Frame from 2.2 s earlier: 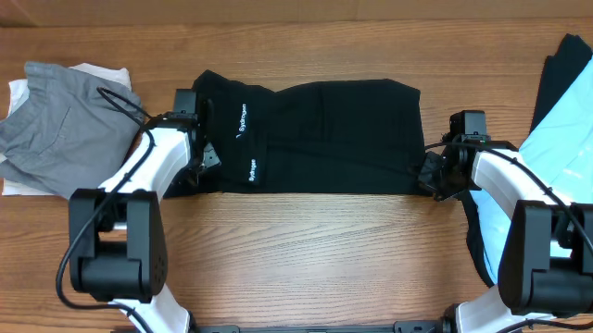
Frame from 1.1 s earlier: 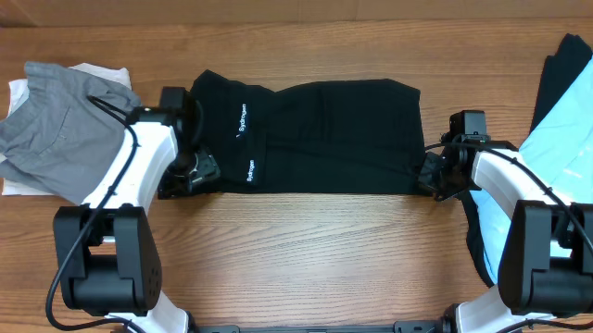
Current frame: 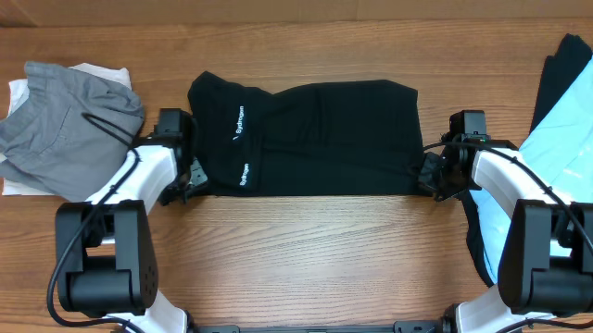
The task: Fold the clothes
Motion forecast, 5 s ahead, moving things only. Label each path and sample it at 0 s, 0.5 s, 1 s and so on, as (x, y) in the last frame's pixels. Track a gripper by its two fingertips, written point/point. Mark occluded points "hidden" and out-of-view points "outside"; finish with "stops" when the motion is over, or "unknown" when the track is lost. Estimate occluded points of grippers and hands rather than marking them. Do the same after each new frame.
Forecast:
black shirt with white lettering: (296, 142) (294, 144) (294, 144) (294, 144) (294, 144) (293, 146) (292, 155) (293, 173) stops
robot's left gripper: (171, 195)/(193, 185) (168, 198)/(189, 186) (168, 198)/(189, 186) (168, 199)/(190, 187) (168, 199)/(190, 187) (168, 204)/(190, 191) (167, 216)/(190, 205) (165, 226)/(193, 213) (167, 125)/(206, 107) (178, 126)/(207, 109) (191, 113)/(209, 101)
robot's right gripper: (422, 185)/(428, 187) (415, 173)/(423, 177) (406, 166)/(422, 175) (414, 156)/(414, 156) (407, 136)/(421, 144) (420, 184)/(440, 195) (431, 210)/(431, 210) (436, 207)/(448, 214) (431, 169)/(458, 184) stops

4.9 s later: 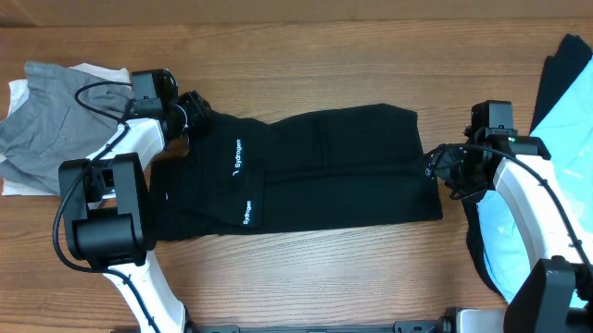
black shirt with white lettering: (294, 173) (294, 173) (294, 173) (294, 173) (295, 173) (295, 174) (296, 176) (297, 183) (306, 193) (306, 196) (304, 201)
robot's left gripper: (192, 117)/(209, 105) (186, 111)/(207, 97) (195, 109)/(197, 108) (200, 112)/(200, 112) (205, 119)/(205, 119) (204, 122)/(204, 122) (203, 116)/(203, 116) (202, 137)/(202, 137) (192, 157)/(192, 157) (202, 164)/(202, 164) (195, 180)/(196, 180)
robot's right gripper: (429, 171)/(456, 186) (429, 171)/(456, 186) (429, 171)/(456, 186) (426, 133)/(449, 143) (406, 104)/(426, 111) (400, 111)/(408, 113) (417, 120)/(417, 120) (439, 140)/(439, 140) (460, 157)/(460, 157) (459, 171)/(461, 172) (460, 189)/(469, 193)

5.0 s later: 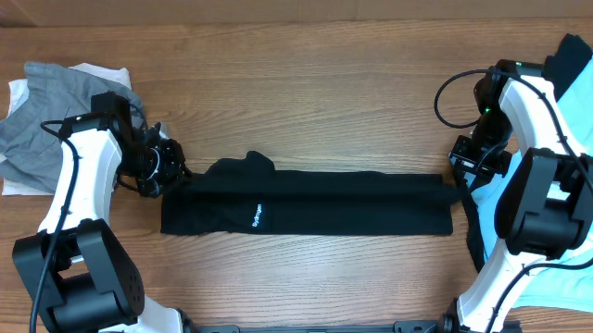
robot's left gripper: (195, 180)/(196, 180) (193, 182)/(195, 180) (193, 182)/(195, 180) (193, 181)/(195, 180) (193, 181)/(195, 179) (193, 181)/(195, 179) (193, 181)/(195, 179) (192, 186)/(198, 181) (188, 194)/(205, 182) (202, 175)/(224, 164) (211, 179)/(216, 176)
robot's right gripper: (460, 189)/(469, 193) (446, 200)/(456, 204) (421, 208)/(444, 217) (432, 202)/(435, 204) (433, 206)/(443, 210) (437, 212)/(437, 213) (450, 165)/(450, 165) (453, 187)/(456, 188) (449, 198)/(456, 201) stops

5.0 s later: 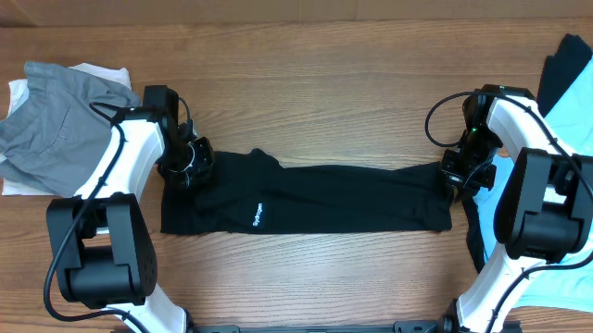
black shirt with white lettering: (303, 196) (303, 197) (303, 198) (304, 199) (304, 200) (304, 200) (303, 195) (298, 191) (290, 188) (281, 185) (280, 183)
robot's left gripper: (211, 179)/(216, 176) (210, 177)/(211, 177) (186, 206)/(186, 206) (189, 229)/(192, 228) (186, 171)/(194, 167) (225, 207)/(240, 203) (214, 198)/(237, 189) (205, 173)/(235, 162) (196, 192)/(236, 179) stops
robot's right gripper: (448, 199)/(456, 201) (448, 199)/(456, 201) (449, 200)/(457, 203) (449, 200)/(457, 203) (439, 196)/(455, 202) (421, 195)/(449, 208) (426, 203)/(427, 204) (436, 161)/(436, 161) (387, 164)/(388, 165) (334, 166)/(335, 166) (321, 175)/(333, 176)

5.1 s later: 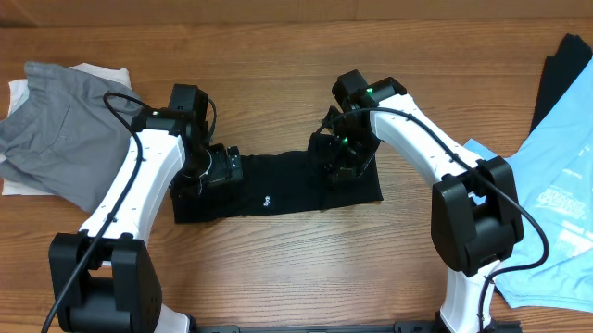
black shirt with white lettering: (280, 182) (280, 182) (280, 182) (274, 180) (246, 174) (257, 175) (284, 179) (293, 179) stops
robot's left gripper: (195, 192)/(238, 177) (180, 197)/(225, 184) (174, 200)/(214, 183) (211, 185)/(214, 184) (161, 172)/(162, 172) (245, 152)/(247, 152) (280, 161)/(284, 161) (296, 163)/(316, 162) (255, 135)/(282, 132) (244, 160)/(268, 153) (246, 165)/(271, 157)
robot's right gripper: (324, 178)/(334, 179) (386, 152)/(399, 155) (399, 155)/(414, 159) (400, 156)/(414, 160) (404, 156)/(419, 159) (404, 156)/(421, 159) (404, 155)/(421, 159) (402, 155)/(422, 159) (369, 149)/(389, 152) (299, 169)/(321, 165) (280, 190)/(304, 182)

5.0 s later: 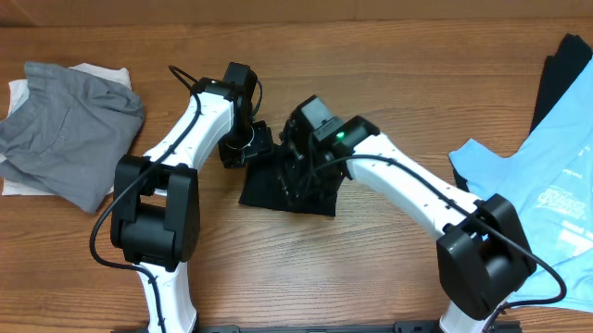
black shirt with white lettering: (293, 177) (293, 177) (293, 177) (293, 177) (295, 178) (297, 179) (299, 180) (297, 184) (292, 197) stops
robot's left gripper: (246, 165)/(271, 157) (245, 165)/(272, 157) (245, 165)/(272, 157) (245, 165)/(272, 157) (245, 165)/(272, 157) (247, 171)/(270, 164) (232, 142)/(268, 129) (247, 171)/(277, 165) (241, 196)/(263, 190) (227, 184)/(265, 170) (232, 190)/(272, 179)
robot's right gripper: (280, 190)/(304, 182) (281, 178)/(307, 174) (272, 184)/(296, 180) (276, 186)/(288, 184) (344, 174)/(344, 174) (367, 196)/(383, 198) (333, 171)/(344, 172) (341, 202)/(352, 202) (376, 203)/(385, 204) (330, 150)/(352, 141) (301, 160)/(322, 142)

